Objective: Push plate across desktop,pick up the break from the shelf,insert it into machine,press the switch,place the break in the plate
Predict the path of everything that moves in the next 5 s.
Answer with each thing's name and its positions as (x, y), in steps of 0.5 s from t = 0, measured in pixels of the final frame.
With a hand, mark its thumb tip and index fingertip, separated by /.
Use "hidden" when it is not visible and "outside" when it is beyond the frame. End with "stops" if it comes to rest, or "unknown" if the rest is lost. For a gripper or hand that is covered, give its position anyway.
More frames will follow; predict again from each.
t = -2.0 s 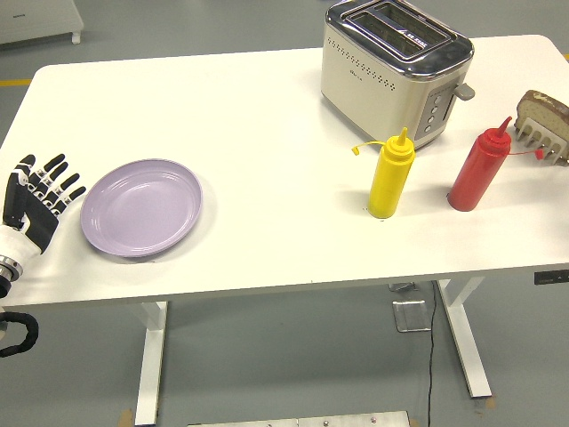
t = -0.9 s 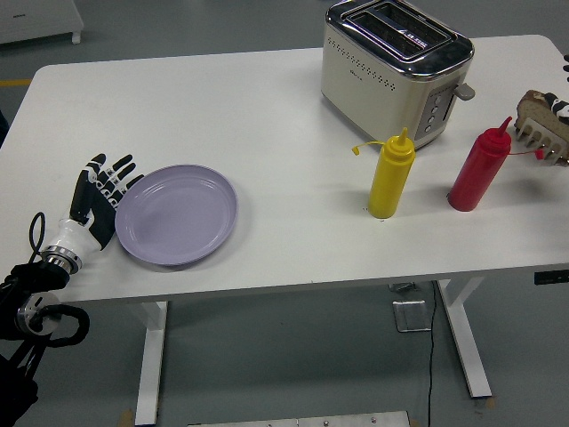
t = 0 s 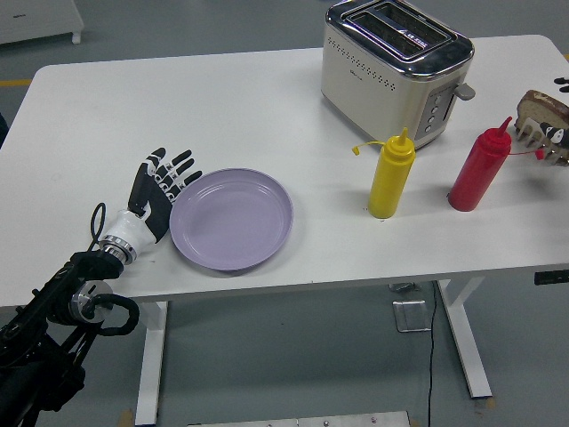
purple plate: (231, 220) (247, 222) (258, 222) stops
slice of brown bread: (547, 123) (547, 123) (546, 118) (543, 81) (536, 35) (518, 1) (469, 1) (425, 1) (402, 3) (402, 11) (400, 18)
left hand: (163, 150)/(189, 153) (179, 149)/(205, 151) (185, 139)/(212, 141) (106, 109)/(137, 107) (29, 105)/(58, 97) (0, 134)/(12, 126) (0, 149)/(13, 143) (0, 150)/(19, 145) stops
right hand: (542, 125)/(560, 90) (547, 122)/(553, 97) (557, 104)/(562, 87) (565, 60)/(567, 43) outside outside outside outside outside (417, 0)/(425, 0) (415, 0)/(424, 0)

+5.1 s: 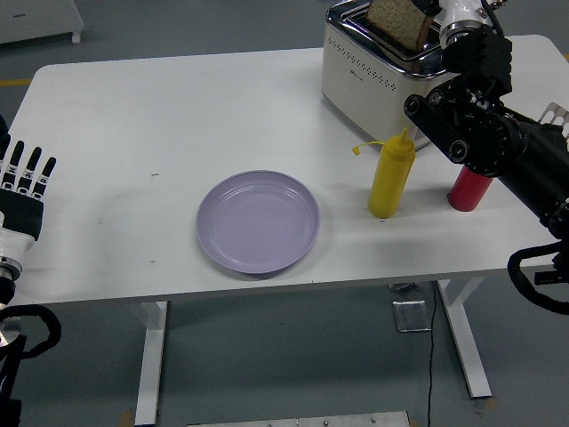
slice of brown bread: (400, 20) (398, 26) (395, 28) stops
left hand: (0, 149)/(20, 142) (0, 150)/(20, 145) (0, 152)/(20, 148) (0, 152)/(17, 147) (0, 151)/(15, 145) (0, 148)/(10, 142) (0, 146)/(8, 140) stops
right hand: (414, 0)/(423, 0) (411, 6)/(421, 0) (403, 9)/(416, 0) outside outside outside outside outside (543, 10)/(537, 8) (541, 42)/(517, 44) (514, 64)/(494, 71)

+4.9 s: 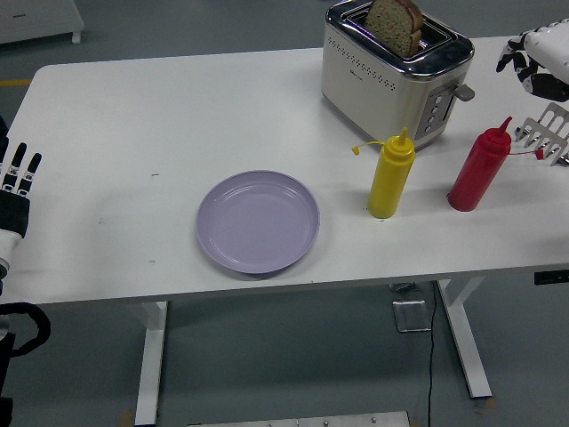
slice of brown bread: (393, 30) (393, 30) (393, 30) (393, 31) (392, 35) (391, 41) (391, 43) (391, 45) (391, 43) (392, 34) (392, 34)
grey toaster lever: (464, 92) (464, 92) (464, 92) (463, 95) (460, 101) (458, 106) (458, 109) (457, 110) (457, 107) (461, 98) (461, 98)
right hand: (519, 62)/(498, 69) (497, 71)/(479, 79) (485, 80)/(467, 89) (480, 83)/(462, 92) (473, 89)/(458, 99) (472, 95)/(456, 104) (473, 97)/(456, 106) (475, 100)/(458, 109) (478, 97)/(462, 108) (529, 68)/(509, 69) (513, 37)/(514, 12)

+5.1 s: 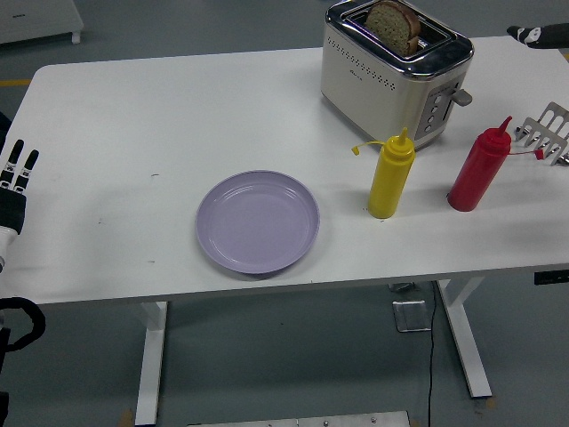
slice of brown bread: (392, 34) (392, 34) (392, 34) (392, 34) (392, 34) (392, 34) (391, 34) (389, 28) (388, 17) (390, 1) hidden
left hand: (0, 141)/(4, 135) (0, 145)/(8, 139) (0, 148)/(10, 142) (0, 149)/(11, 142) (0, 143)/(12, 137) (0, 141)/(11, 135) (0, 141)/(12, 134) (0, 142)/(14, 136) (0, 143)/(17, 138) (0, 149)/(14, 143) (0, 150)/(10, 144)
right hand: (509, 30)/(516, 0) (452, 0)/(462, 0) (415, 4)/(425, 0) (402, 13)/(416, 0) (392, 23)/(414, 2) (387, 28)/(410, 7) (385, 27)/(402, 8) (388, 19)/(400, 6) (390, 3)/(401, 0) outside outside

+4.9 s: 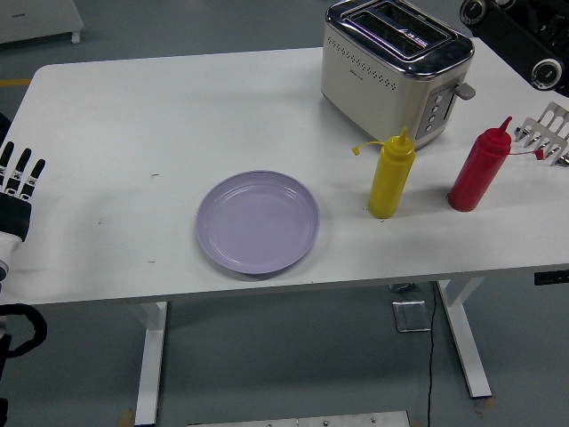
slice of brown bread: hidden (259, 40) (217, 185) (240, 185) (264, 190) (269, 198) (257, 184) (254, 184) (255, 189) stops
left hand: (0, 149)/(11, 144) (0, 150)/(8, 145) (0, 149)/(6, 143) (0, 148)/(5, 143) (0, 148)/(5, 141) (0, 148)/(5, 141) (0, 149)/(10, 143) (0, 152)/(13, 147) (0, 153)/(12, 148) (0, 150)/(6, 145) (0, 144)/(0, 139)
right hand: outside (269, 2)/(253, 0) (203, 152)/(188, 133) (226, 154)/(214, 136) (252, 160)/(243, 142) (259, 167)/(249, 149) (252, 164)/(234, 124) (248, 155)/(231, 97) (241, 133)/(230, 76) (233, 44)/(231, 0) outside

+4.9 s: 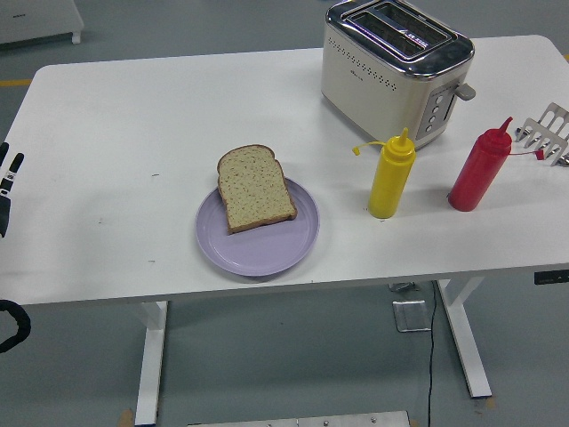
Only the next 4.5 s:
left hand: (0, 145)/(0, 140) (0, 140)/(0, 134) (0, 134)/(3, 129) (0, 131)/(8, 127) (0, 128)/(13, 125) (0, 125)/(14, 121) (0, 123)/(14, 119) stops

